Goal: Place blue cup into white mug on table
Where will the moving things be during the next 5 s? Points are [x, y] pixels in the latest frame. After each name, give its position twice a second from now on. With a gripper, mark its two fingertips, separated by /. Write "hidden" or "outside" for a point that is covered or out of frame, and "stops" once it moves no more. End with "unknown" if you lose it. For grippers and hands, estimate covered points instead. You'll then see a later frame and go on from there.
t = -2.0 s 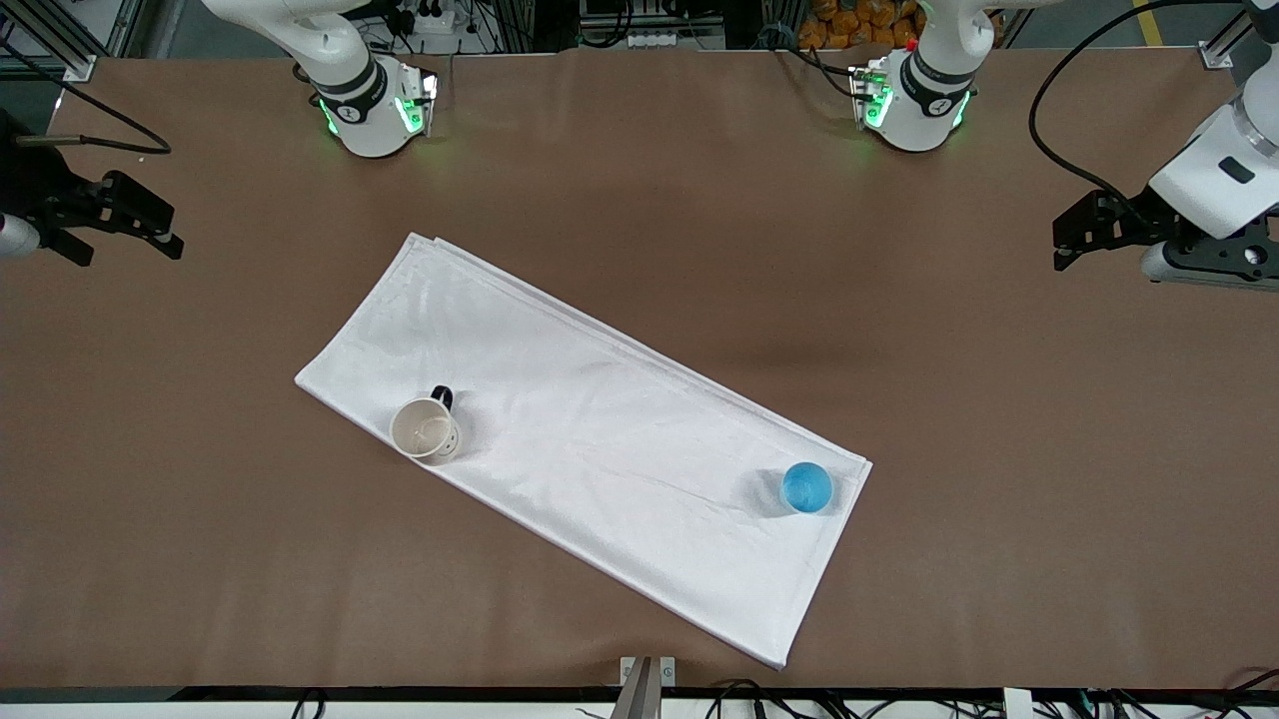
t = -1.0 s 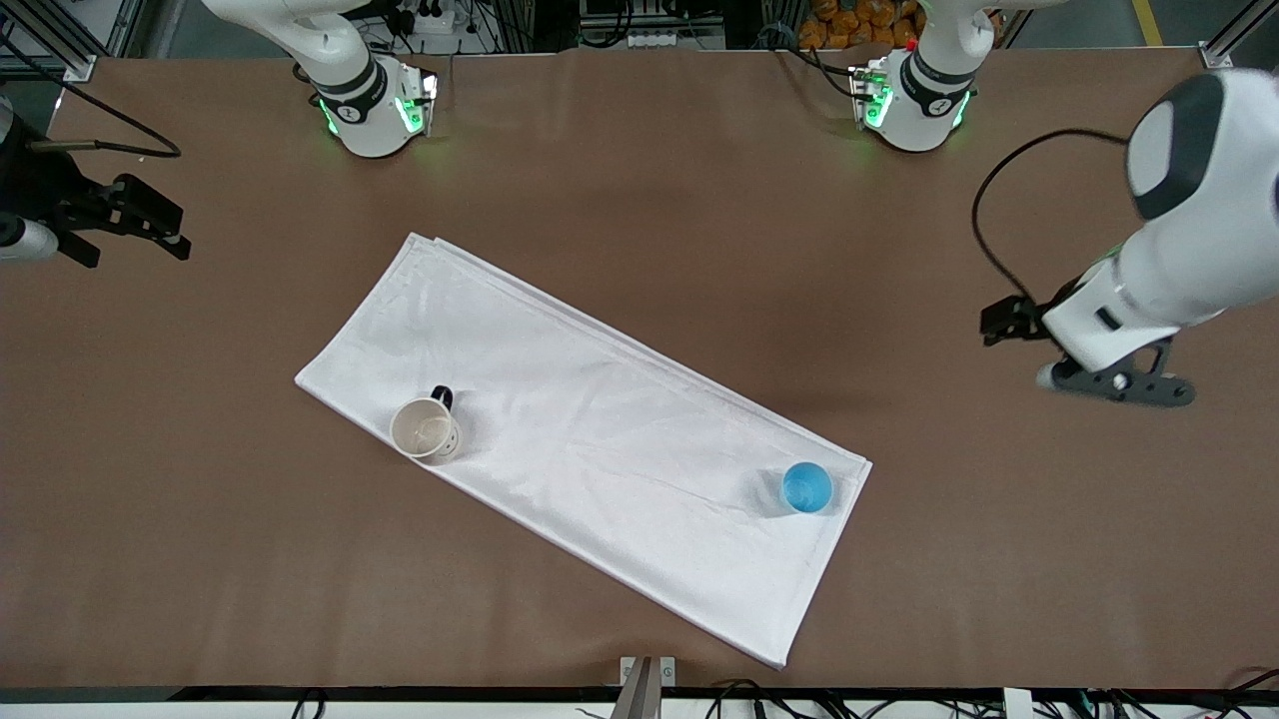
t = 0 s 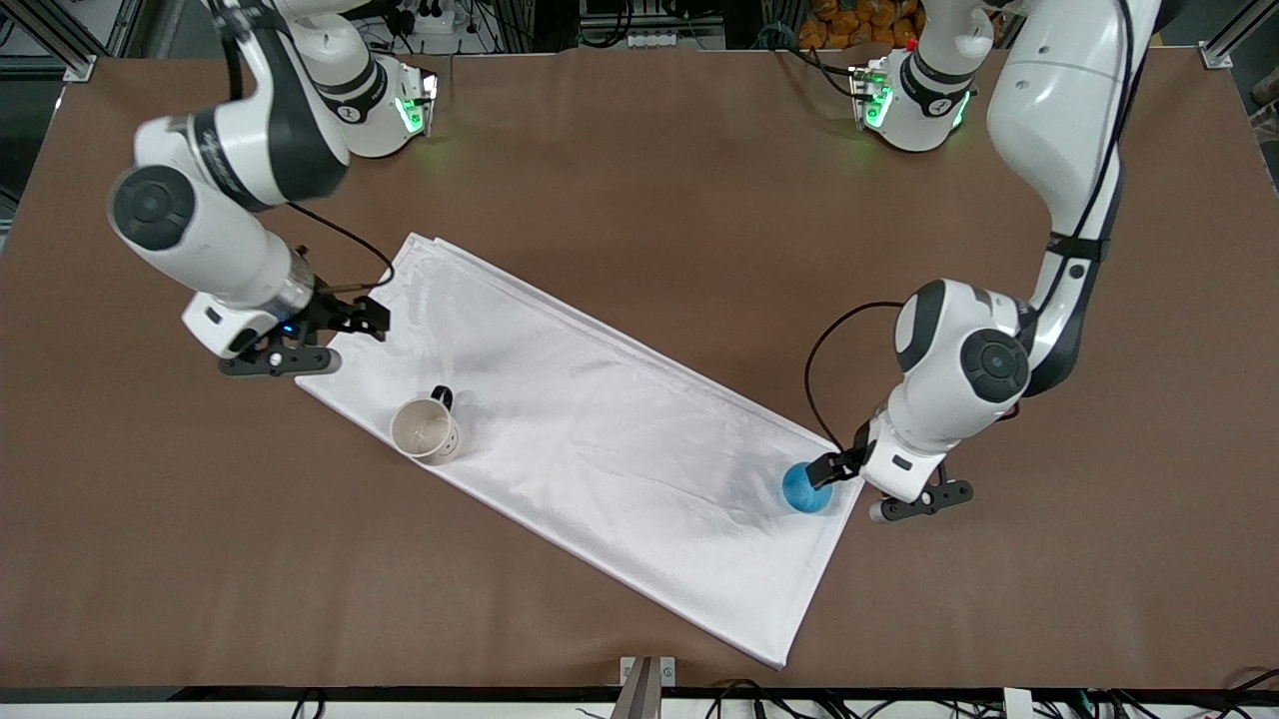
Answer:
white mug with black handle: [426, 427] [426, 427] [425, 429] [424, 435] [469, 425] [579, 381] [694, 326] [742, 311] stops
blue cup: [805, 487] [805, 487] [805, 491] [816, 516] [840, 538] [861, 508] [895, 449] [903, 419] [917, 421] [915, 415] [854, 367]
robot's left gripper: [815, 486]/[868, 473] [803, 503]/[852, 489] [801, 499]/[828, 491] [818, 508]/[820, 507] [863, 544]/[865, 543] [888, 503]/[890, 503] [939, 444]/[942, 444] [923, 420]/[926, 420] [943, 425]/[946, 425] [936, 420]/[939, 420] [871, 374]/[874, 374]
robot's right gripper: [316, 340]/[379, 336] [379, 368]/[434, 367] [399, 388]/[443, 388] [419, 408]/[429, 409] [451, 398]/[463, 399] [588, 339]/[600, 339] [709, 287]/[720, 285] [728, 283]/[738, 280] [720, 293]/[753, 284] [680, 245]/[741, 236] [574, 247]/[646, 239]

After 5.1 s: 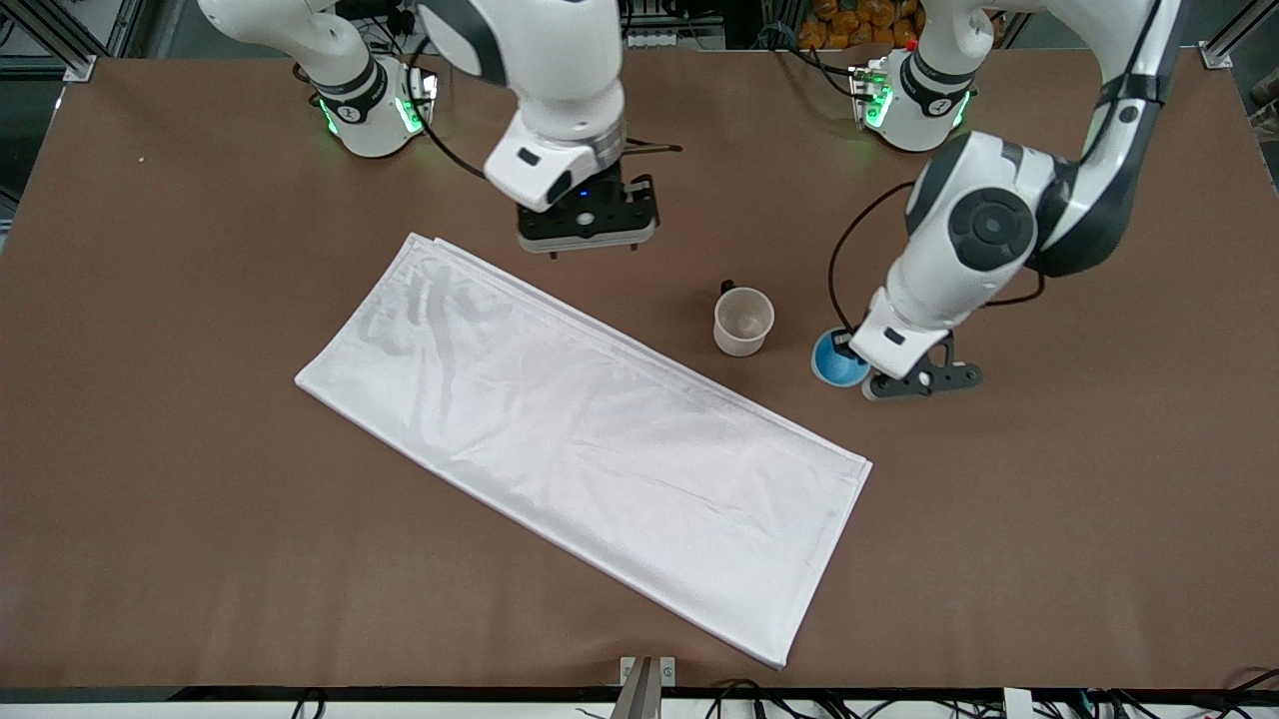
blue cup: [841, 357] [778, 314] [761, 306] [748, 311] stops
robot's left gripper: [859, 359]/[862, 358] [793, 308]/[796, 307] [781, 306]/[783, 306] [765, 306]/[767, 306] [750, 314]/[766, 311] [754, 361]/[809, 347] [836, 378]/[898, 364] [971, 305]/[1041, 310] [1021, 262]/[1097, 266] [1051, 282]/[1135, 294] [1058, 275]/[1145, 289]
robot's right gripper: [555, 252]/[628, 245] [410, 264]/[493, 253] [228, 255]/[319, 251] [136, 271]/[223, 264] [105, 271]/[187, 264] [89, 273]/[173, 266] [77, 270]/[161, 265] [67, 271]/[153, 266] [61, 270]/[148, 265] [60, 257]/[147, 251] [66, 257]/[153, 250]

